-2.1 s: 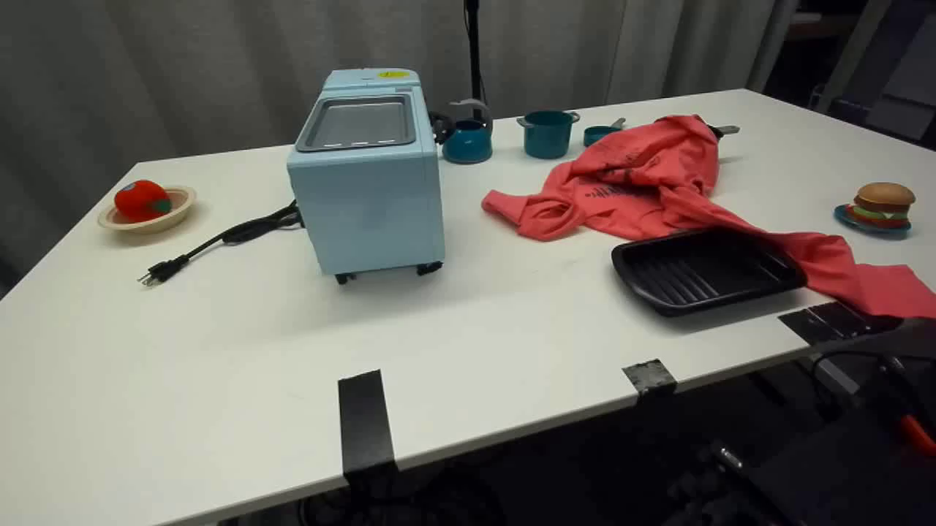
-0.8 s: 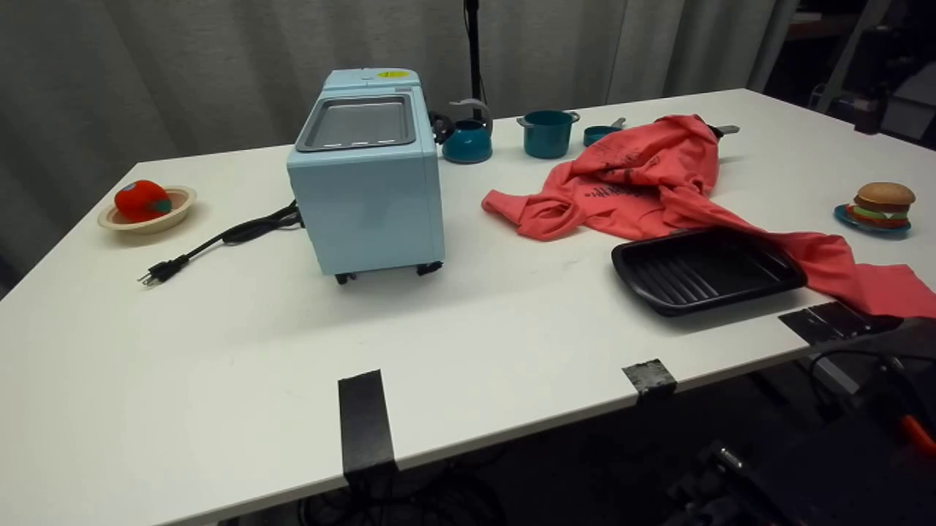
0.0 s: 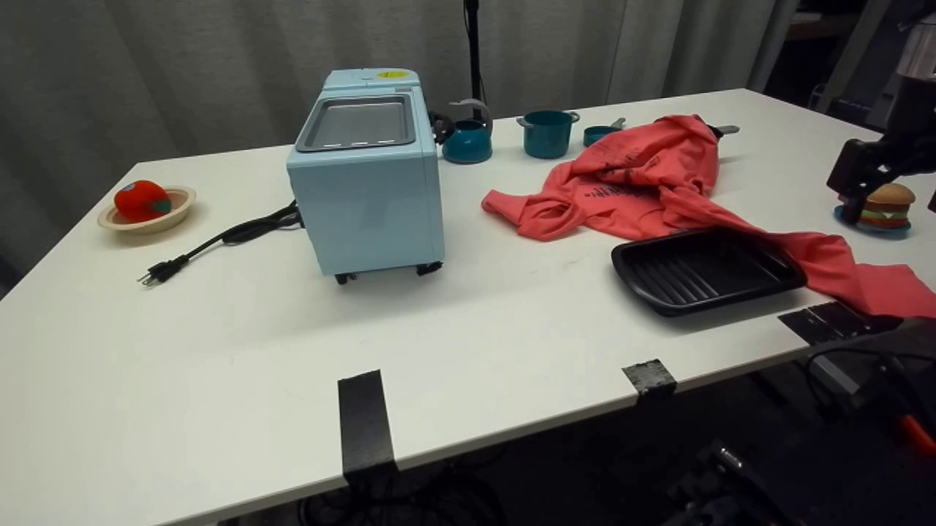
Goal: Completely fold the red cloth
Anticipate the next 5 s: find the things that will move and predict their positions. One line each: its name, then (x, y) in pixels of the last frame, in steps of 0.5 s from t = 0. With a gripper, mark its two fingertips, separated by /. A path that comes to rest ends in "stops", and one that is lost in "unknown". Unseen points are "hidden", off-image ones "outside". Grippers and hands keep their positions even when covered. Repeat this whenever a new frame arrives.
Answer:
red cloth: (682, 202) (682, 202) (682, 202) (682, 202) (682, 202) (680, 201) (665, 191) (647, 182) (631, 178) (625, 181) (624, 183)
gripper: (935, 210)/(853, 220) (930, 216)/(847, 224) (897, 243)/(819, 246) (900, 261)/(822, 264) (867, 279)/(822, 280) (842, 272)/(835, 272) (816, 215)/(809, 215) (752, 149)/(746, 149) (670, 103)/(664, 102) (617, 104)/(610, 101) (634, 115)/(603, 98)

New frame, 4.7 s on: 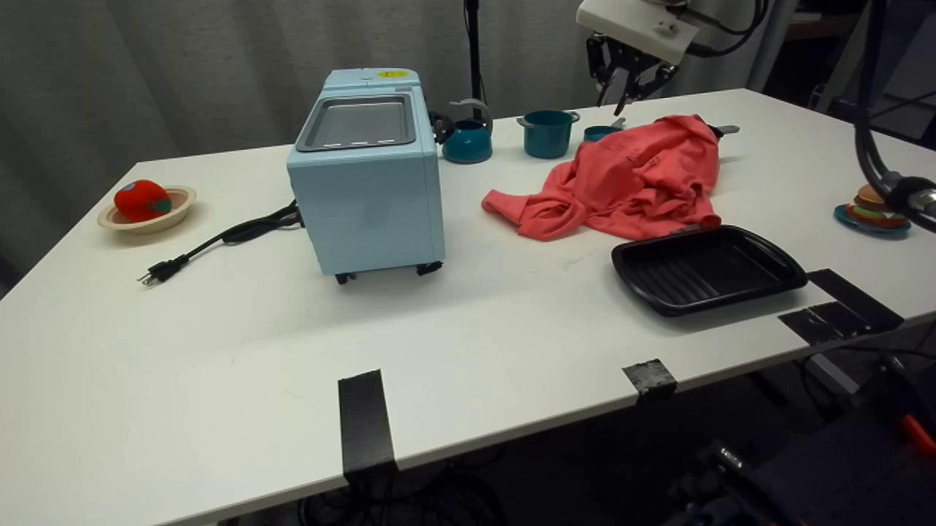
gripper: (616, 112)/(600, 104) (644, 111)/(605, 90) (638, 119)/(593, 97) (609, 128)/(564, 106) (545, 164)/(501, 146) (533, 193)/(489, 178) (530, 197)/(491, 186) (524, 200)/(510, 197) (525, 204)/(524, 203) (503, 185)/(503, 185) (503, 185)/(503, 185)

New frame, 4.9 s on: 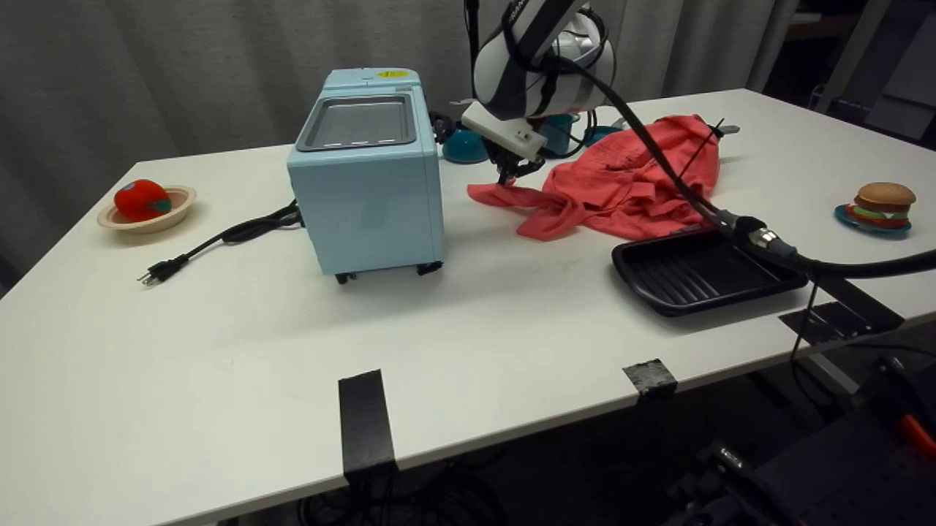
gripper: (502, 185)/(502, 184) (507, 186)/(506, 185) (515, 182)/(514, 182) (534, 162)/(524, 161) (531, 173)/(518, 173) (535, 174)/(514, 173) (537, 176)/(494, 174) (531, 181)/(498, 179) (539, 187)/(497, 184) (543, 190)/(500, 187) (534, 209)/(493, 219)

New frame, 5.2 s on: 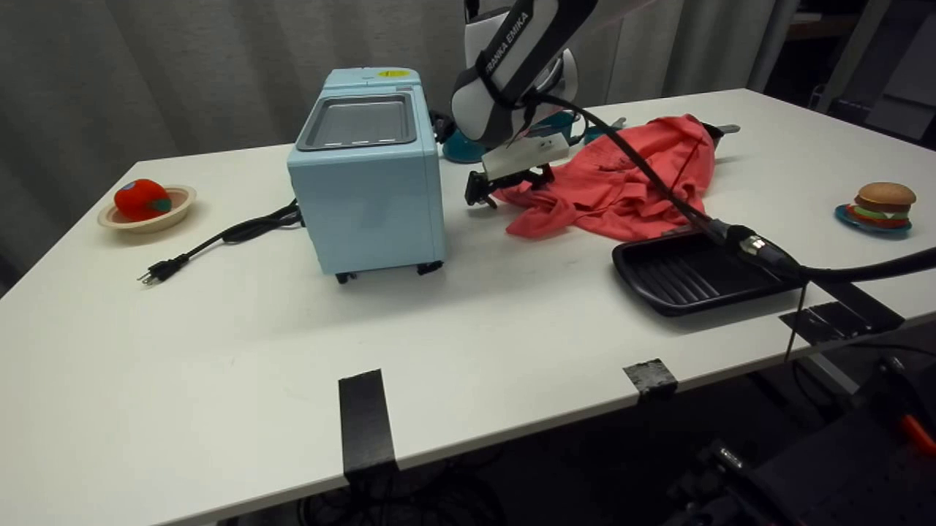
gripper: (532, 203)/(492, 216) (531, 194)/(504, 204) (529, 196)/(525, 198) (530, 194)/(530, 194) (553, 162)/(553, 162) (594, 135)/(594, 135) (667, 135)/(667, 135) (706, 174)/(696, 179) (691, 167)/(653, 181) (693, 127)/(643, 148) (690, 100)/(641, 124)

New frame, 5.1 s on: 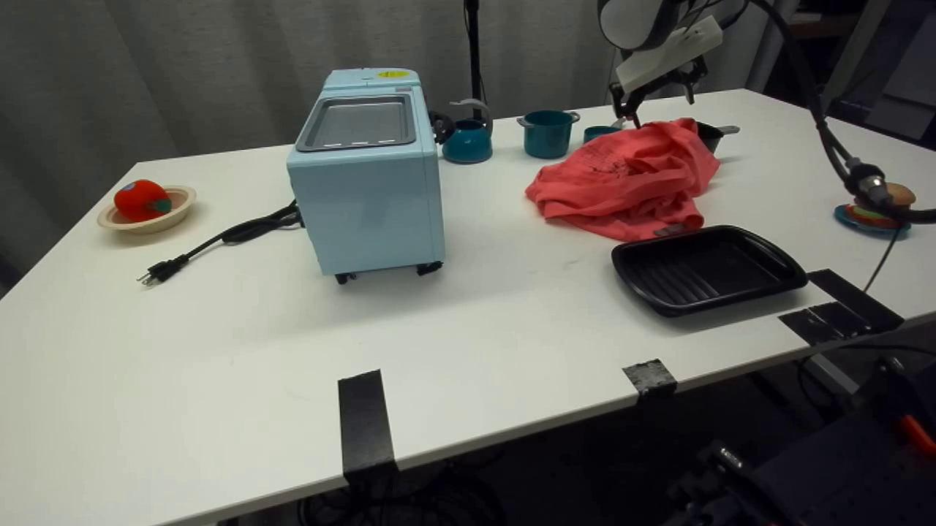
gripper: (688, 101)/(639, 125) (688, 100)/(641, 125) (686, 96)/(643, 123) (675, 117)/(639, 143) (671, 116)/(637, 142) (664, 132)/(641, 151) (662, 132)/(652, 139) (673, 119)/(661, 131) (679, 80)/(652, 112) (666, 106)/(640, 135) (665, 128)/(654, 139)

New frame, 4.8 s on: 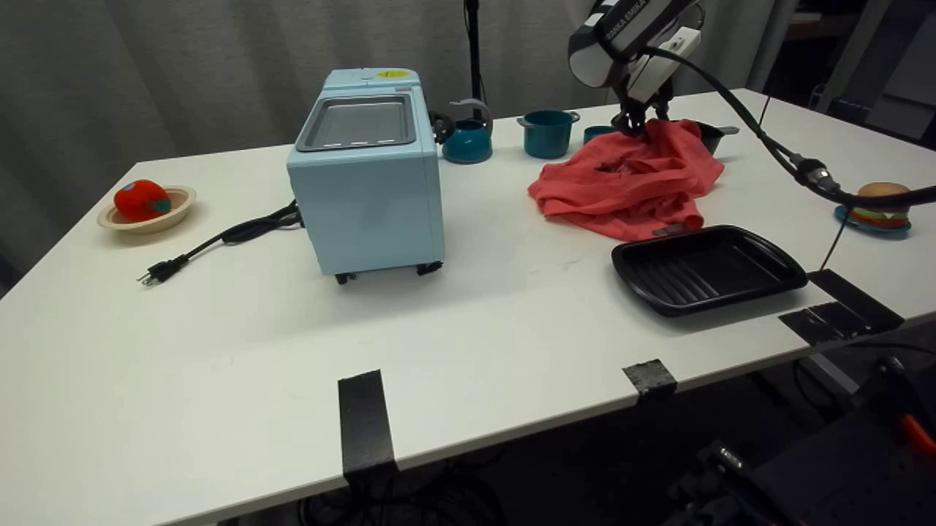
red cloth: (630, 181) (630, 177) (627, 174) (618, 174) (617, 181) (616, 189) (616, 192) (616, 196) stops
gripper: (665, 123)/(648, 141) (660, 128)/(659, 129) (650, 105)/(648, 106) (607, 104)/(606, 105) (615, 135)/(615, 136) (614, 176)/(614, 177) (612, 203)/(609, 205) (620, 169)/(598, 186) (669, 121)/(633, 149) (691, 154)/(648, 178) (697, 198)/(651, 218)

